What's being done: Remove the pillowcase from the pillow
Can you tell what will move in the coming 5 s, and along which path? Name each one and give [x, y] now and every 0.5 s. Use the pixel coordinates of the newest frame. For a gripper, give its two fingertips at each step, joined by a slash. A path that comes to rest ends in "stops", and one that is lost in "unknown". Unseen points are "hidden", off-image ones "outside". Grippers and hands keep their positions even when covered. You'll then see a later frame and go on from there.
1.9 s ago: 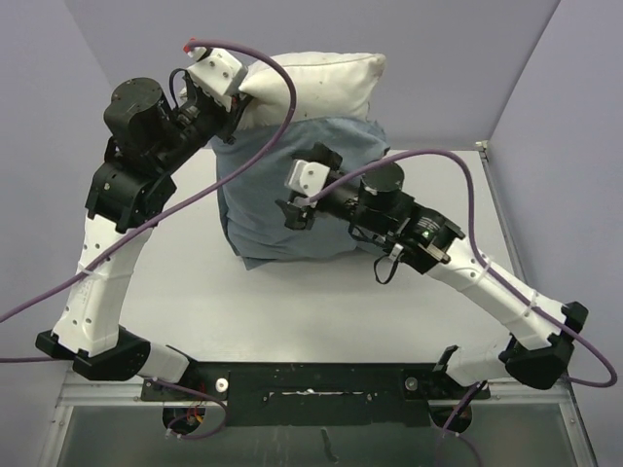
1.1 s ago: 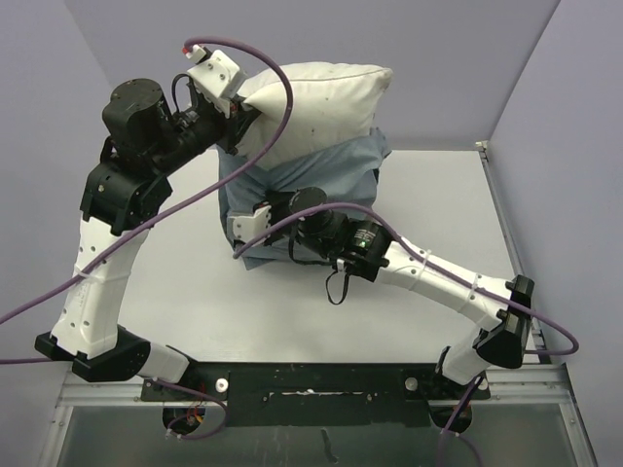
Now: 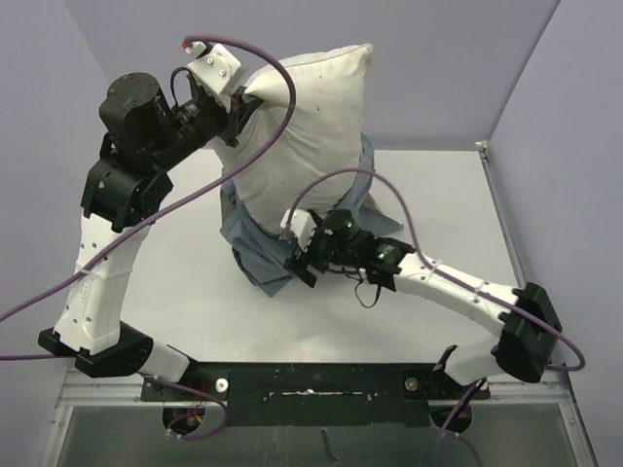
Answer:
white pillow: [294, 148] [302, 158] [297, 167] [262, 172] [243, 188] [245, 184] [245, 183] [252, 183] [254, 172] [246, 153] [235, 156]
blue-grey pillowcase: [300, 224] [305, 231] [305, 232] [304, 231] [303, 233] [304, 229] [304, 229] [309, 232] [308, 237] [296, 248] [280, 248]
robot's left gripper: [260, 93]/[262, 96] [269, 113]/[271, 115] [271, 119]/[273, 122] [252, 93]/[280, 146] [252, 115]/[263, 138] [255, 124]/[256, 127] [258, 124]/[260, 126] [262, 126]/[263, 128] [240, 94]/[242, 96] [216, 42]/[218, 44] [214, 67]/[217, 69]
robot's right gripper: [289, 271]/[302, 239] [343, 153]/[369, 115] [327, 159]/[341, 130] [297, 135]/[298, 132] [281, 156]/[284, 151] [335, 190]/[356, 173] [332, 201]/[347, 188] [344, 203]/[345, 202] [367, 225]/[369, 225] [361, 232]/[363, 232] [334, 228]/[360, 213]

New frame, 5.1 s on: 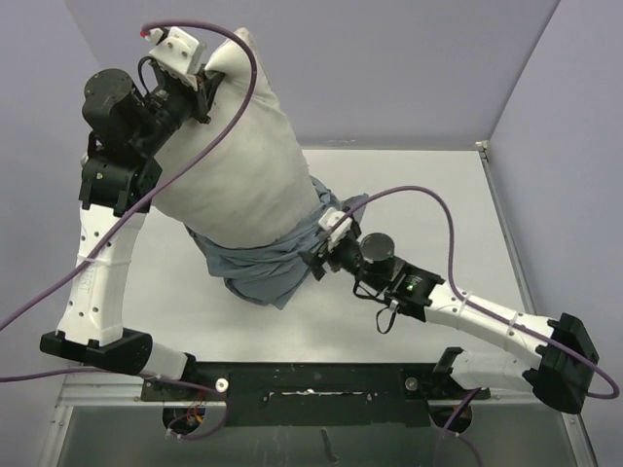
white pillow: [232, 158] [218, 146] [236, 148] [260, 150] [259, 149] [262, 149] [268, 151] [274, 155] [268, 178] [257, 191] [255, 182]
blue-grey pillowcase: [275, 248] [255, 241] [272, 233] [301, 221] [301, 219] [306, 220] [312, 221] [313, 224] [305, 250] [294, 264] [299, 267]
robot's left gripper: [221, 68]/[223, 70] [259, 60]/[262, 62] [252, 53]/[255, 55] [264, 56]/[267, 58] [268, 58]/[271, 60] [257, 46]/[260, 48] [270, 42]/[273, 44] [295, 61]/[298, 64] [286, 86]/[289, 89] [282, 100]/[284, 103] [272, 82]/[274, 85]
robot's right gripper: [301, 249]/[324, 221] [245, 230]/[266, 190] [255, 275]/[269, 236] [237, 264]/[245, 228] [242, 241]/[244, 234] [263, 264]/[263, 262] [288, 292]/[295, 277] [320, 227]/[346, 208] [363, 198]/[388, 201] [314, 223]/[319, 223] [360, 232]/[361, 233]

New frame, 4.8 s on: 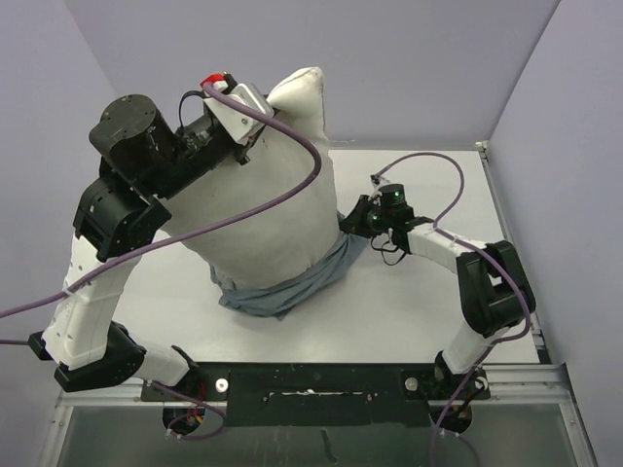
white pillow: [253, 197] [259, 159] [263, 74] [255, 135] [283, 206] [312, 261] [316, 244] [279, 211] [235, 194] [221, 193] [219, 195]
blue-grey pillowcase: [290, 270] [313, 261] [323, 248] [421, 240] [423, 242] [429, 243] [427, 236] [407, 222] [397, 216] stops
robot's left gripper: [278, 97]/[280, 100] [251, 31]/[254, 35] outside [271, 20]/[274, 23] [313, 123]/[314, 125] [378, 241]/[378, 244] [404, 287]/[404, 289] [327, 190]/[352, 213] [194, 181]/[226, 187] [190, 213]/[218, 217] [201, 219]/[229, 230]
robot's right gripper: [340, 227]/[342, 227] [364, 235]/[366, 236] [389, 244]/[391, 245] [464, 191]/[470, 197] [427, 190]/[453, 206] [431, 192]/[460, 209] [431, 193]/[462, 210] [437, 199]/[469, 215] [444, 219]/[478, 233] [436, 239]/[468, 251] [429, 244]/[462, 251]

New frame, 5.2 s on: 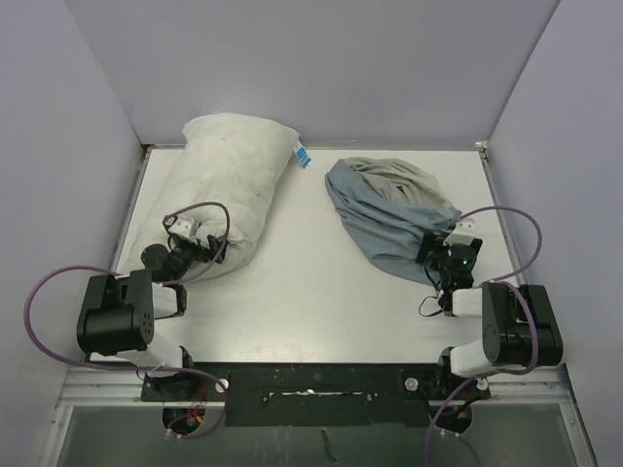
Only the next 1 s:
robot's right gripper: [424, 244]/[457, 249] [411, 233]/[443, 231] [408, 237]/[440, 234]

